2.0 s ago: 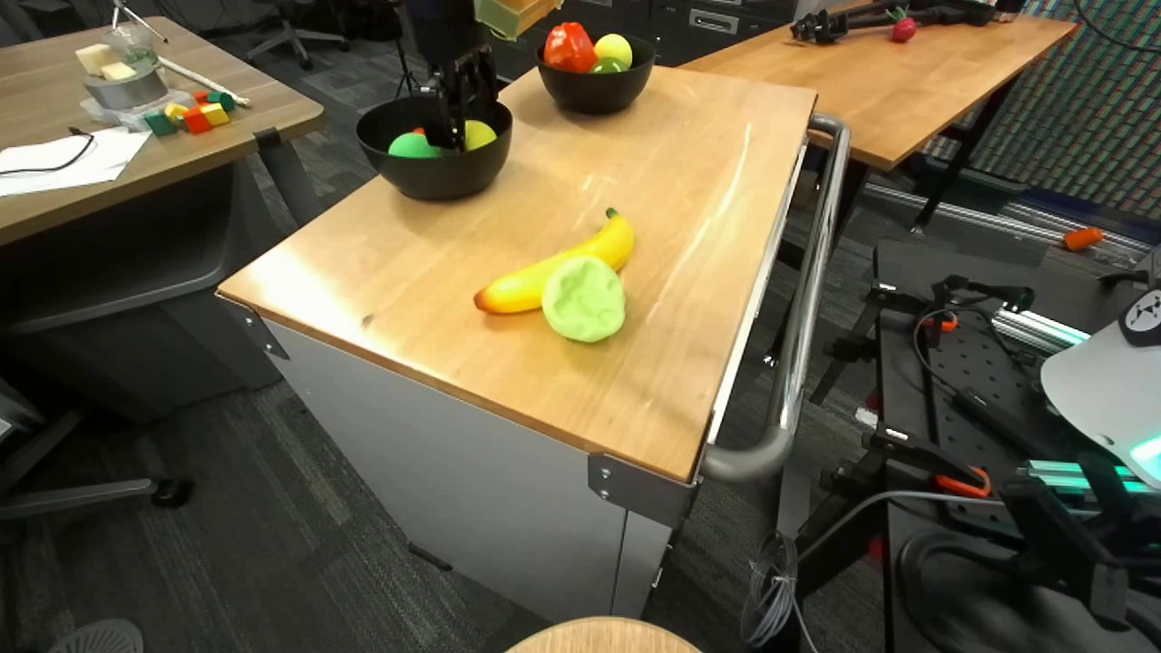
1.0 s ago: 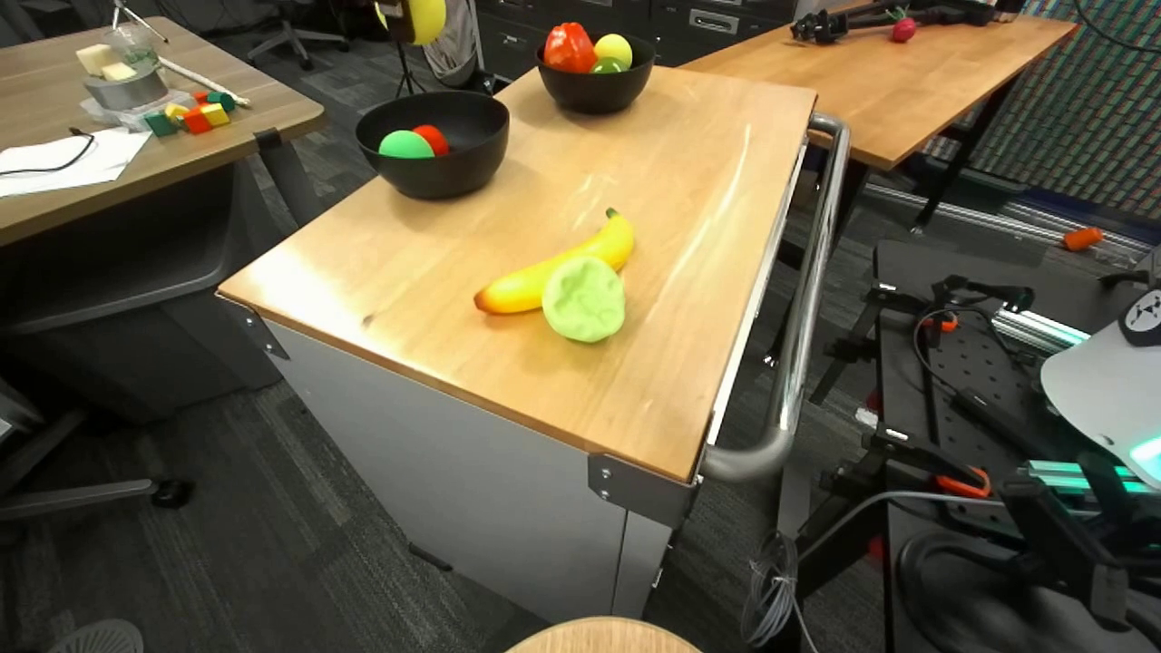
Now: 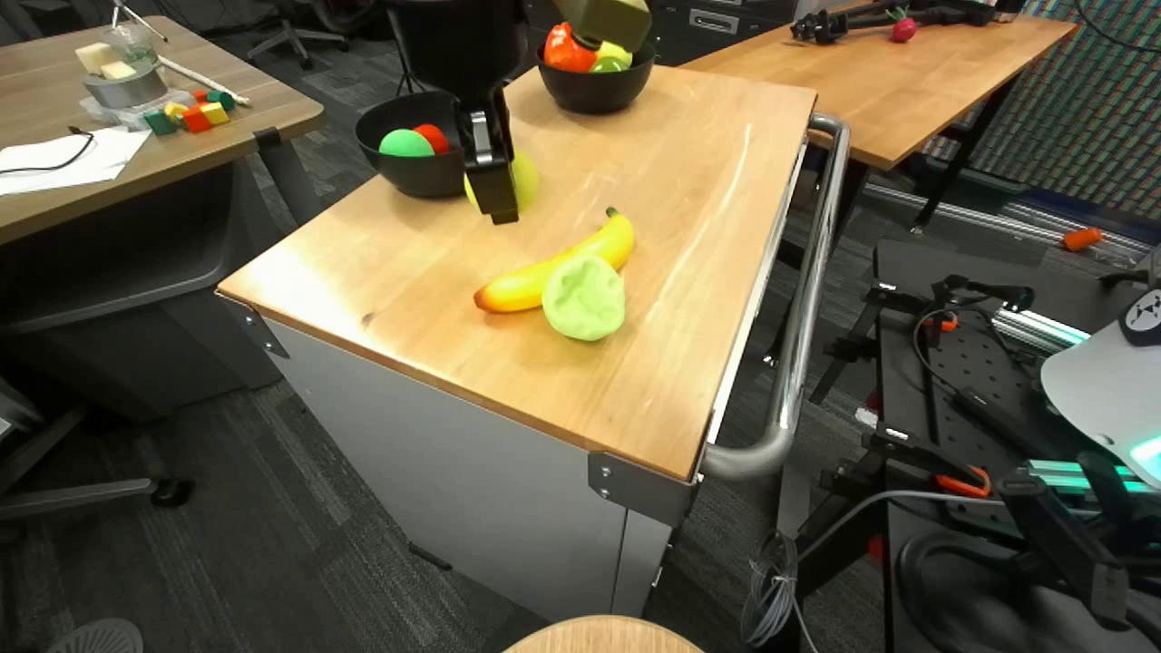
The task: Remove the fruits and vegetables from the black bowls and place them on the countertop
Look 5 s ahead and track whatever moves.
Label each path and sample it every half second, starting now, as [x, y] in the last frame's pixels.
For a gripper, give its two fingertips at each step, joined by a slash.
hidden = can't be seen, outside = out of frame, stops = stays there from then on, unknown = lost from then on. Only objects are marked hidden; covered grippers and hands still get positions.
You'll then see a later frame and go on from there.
yellow lemon: [502, 187] [507, 188] [512, 190] [516, 184] [520, 170] stops
gripper: [498, 177]/[504, 218] [516, 214]/[527, 256] [455, 114]/[472, 192] outside/[376, 54] [394, 20]/[388, 81] [422, 86]/[419, 137] [431, 110]/[433, 155] [425, 107]/[429, 148] [432, 130]/[435, 163] [442, 143]/[444, 163] [454, 144]/[457, 164]

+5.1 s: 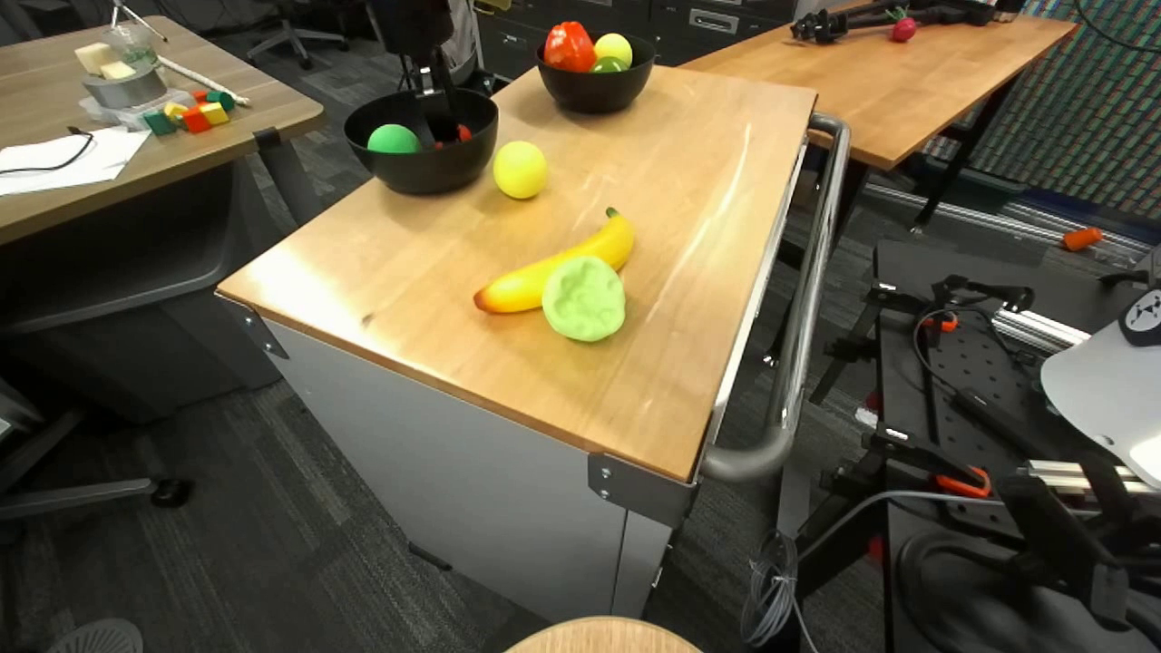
yellow lemon: [519, 170] [551, 176] [571, 177] [590, 177] [600, 180] stops
red strawberry: [452, 140] [499, 146] [505, 139] [507, 131] [527, 171] [537, 199] [547, 227] stops
green ball: [395, 149] [431, 150] [437, 150] stops
black bowl: [421, 142] [458, 150] stops
gripper: [459, 144]/[461, 164] [508, 156]/[512, 176] [509, 93]/[511, 119] [491, 86]/[484, 120] [531, 173]/[527, 210] [556, 209]/[556, 254] [478, 99]/[473, 171] [405, 45]/[416, 113] [435, 65]/[438, 128] [462, 101]/[449, 149] [466, 133]/[445, 173]

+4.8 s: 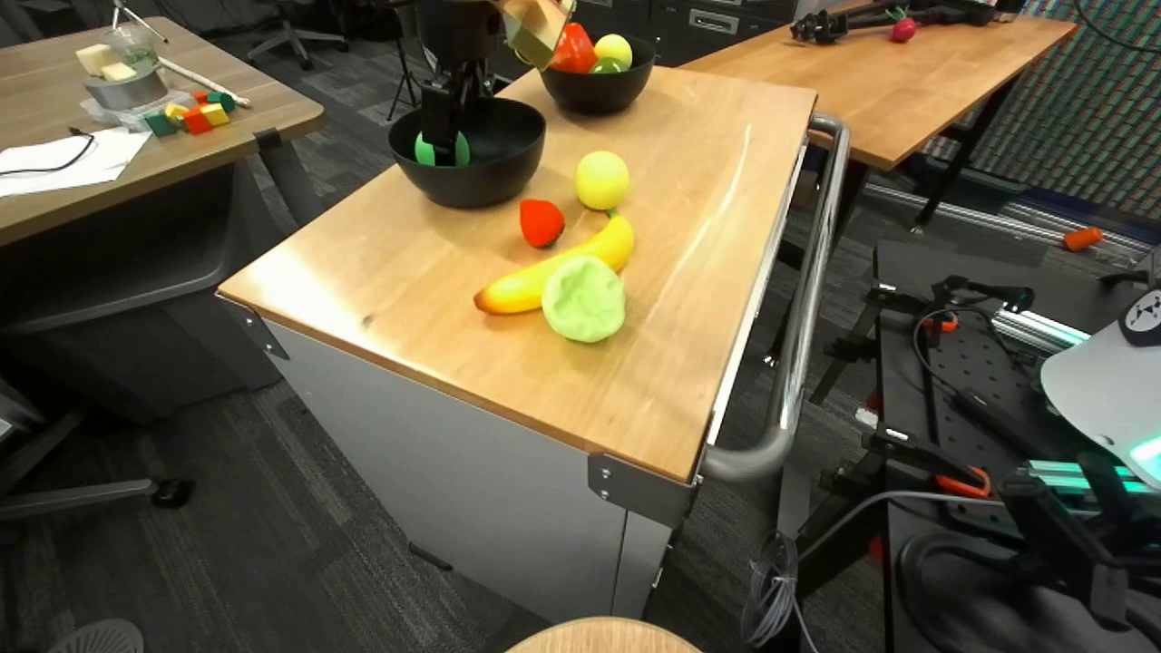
green ball: [441, 149] [445, 148] [426, 143] [363, 110] [401, 156] [484, 234] [483, 248] [440, 256] [435, 258] [452, 258] [455, 258]
gripper: [466, 125]/[447, 167] [462, 146]/[446, 173] [440, 145]/[429, 170] [374, 110]/[376, 143] [410, 158]/[420, 191] [489, 232]/[506, 263] [478, 159]/[510, 216] outside outside outside outside

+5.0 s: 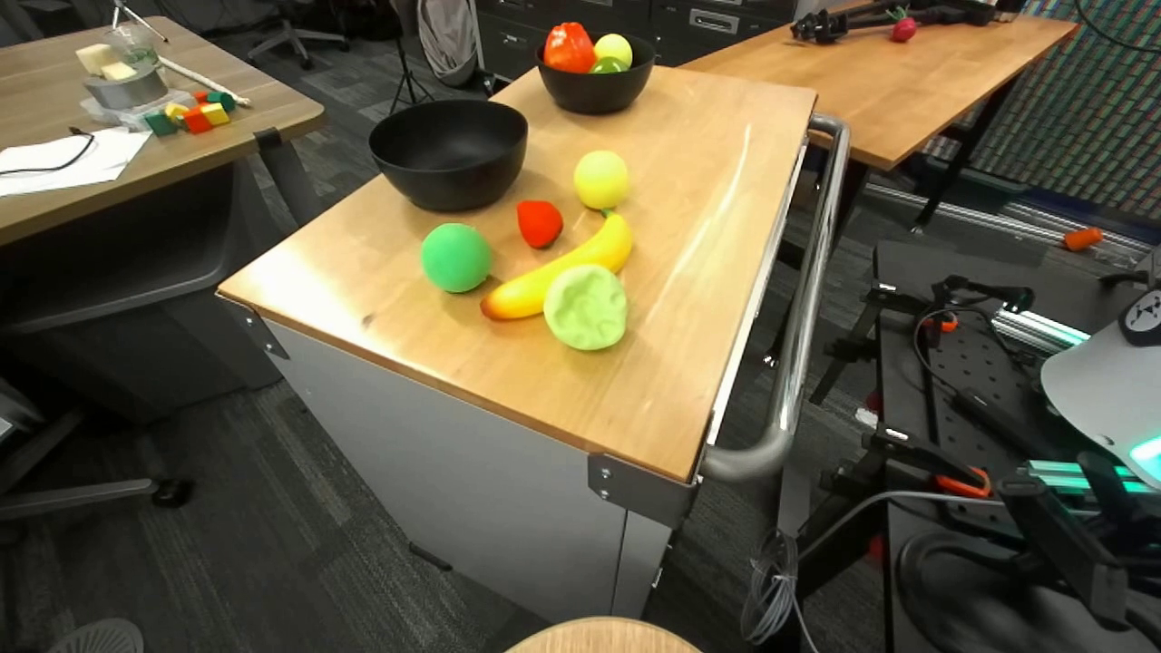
red bell pepper: [570, 51] [570, 51] [570, 51] [571, 51] [575, 51] [577, 51] [610, 33] [650, 10] [686, 72] [687, 117] [690, 121]
yellow-green round fruit: [611, 54] [611, 54] [611, 54] [613, 55] [619, 58] [620, 58] [603, 62] [581, 66] stops
gripper: outside outside [614, 16]/[564, 26] [597, 33]/[547, 42] [595, 52]/[555, 56] [595, 51]/[555, 56] outside outside [694, 54]/[677, 75] [691, 98]/[680, 123] [686, 56]/[676, 89]

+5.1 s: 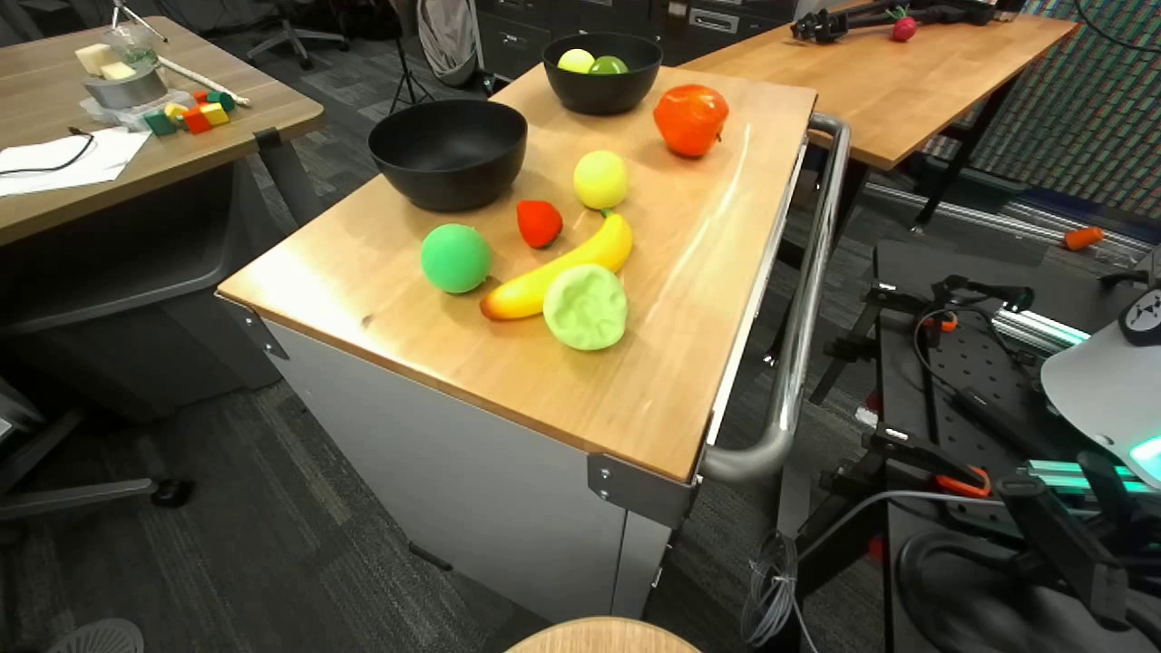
red bell pepper: [691, 120] [670, 125] stops
gripper: [684, 5]/[673, 42] outside outside/[602, 26] [623, 34]/[603, 68] [626, 53]/[607, 87] [638, 66]/[617, 96] [631, 68]/[608, 94] [611, 27]/[587, 51] [609, 12]/[584, 36] [620, 61]/[596, 85] [613, 54]/[592, 73]

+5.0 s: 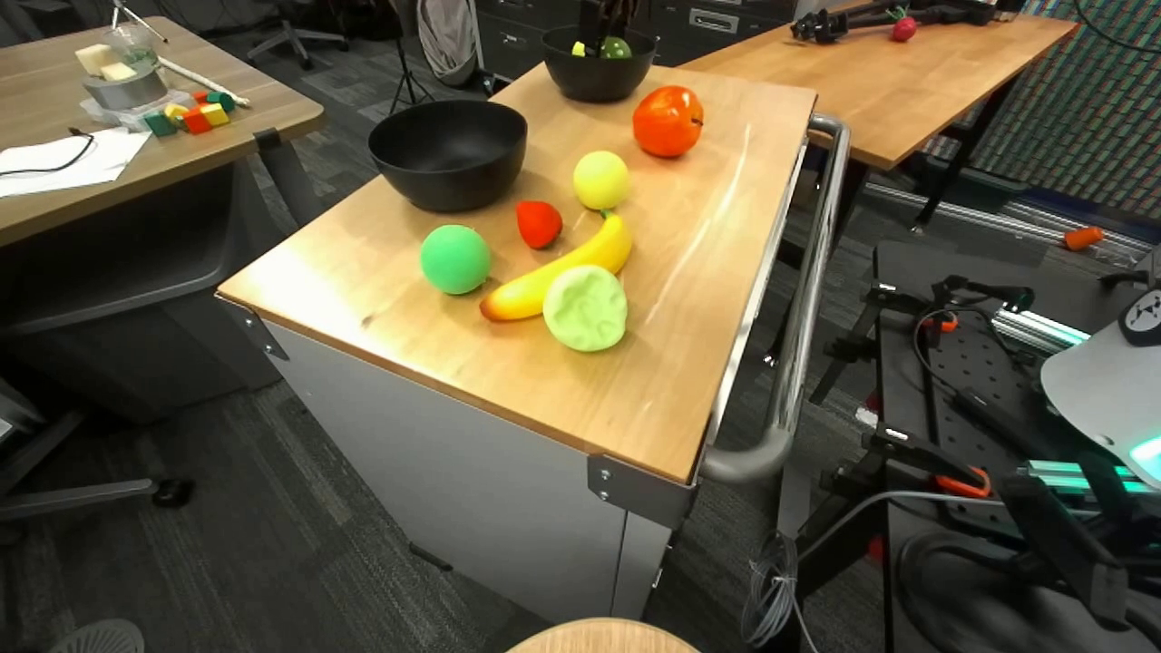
dark green lime: [610, 56] [600, 32] [591, 7] [597, 37] [607, 76] [617, 104] [629, 120] [642, 136] stops
gripper: [613, 54]/[592, 73] [612, 52]/[591, 69] [593, 1]/[572, 24] outside [581, 16]/[578, 68] [606, 108]/[611, 155] [610, 113]/[620, 157] [611, 115]/[627, 171] outside outside outside

